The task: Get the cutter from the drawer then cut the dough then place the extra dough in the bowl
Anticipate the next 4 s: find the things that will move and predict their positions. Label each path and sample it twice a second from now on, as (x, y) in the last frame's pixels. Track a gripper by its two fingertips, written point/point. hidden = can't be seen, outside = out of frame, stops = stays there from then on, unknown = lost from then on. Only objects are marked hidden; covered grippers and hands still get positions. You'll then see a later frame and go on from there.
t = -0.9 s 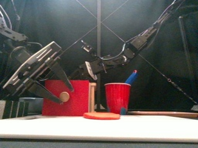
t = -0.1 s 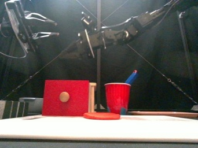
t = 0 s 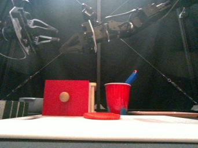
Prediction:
round metal cutter with handle: hidden hidden hidden hidden hidden hidden (107, 56) (148, 78) (158, 101)
left gripper: (58, 31)/(59, 40) (55, 27)/(57, 33) (54, 30)/(56, 36) (54, 32)/(56, 38) (54, 33)/(56, 38) (53, 33)/(55, 39) (54, 35)/(56, 41) (57, 36)/(57, 42) (58, 36)/(58, 42)
right gripper: (60, 50)/(61, 52) (68, 71)/(72, 74) (68, 84)/(73, 87) (68, 86)/(72, 88) (69, 87)/(71, 89) (73, 66)/(75, 68) (108, 45)/(111, 47) (145, 65)/(148, 67) (152, 88)/(155, 90)

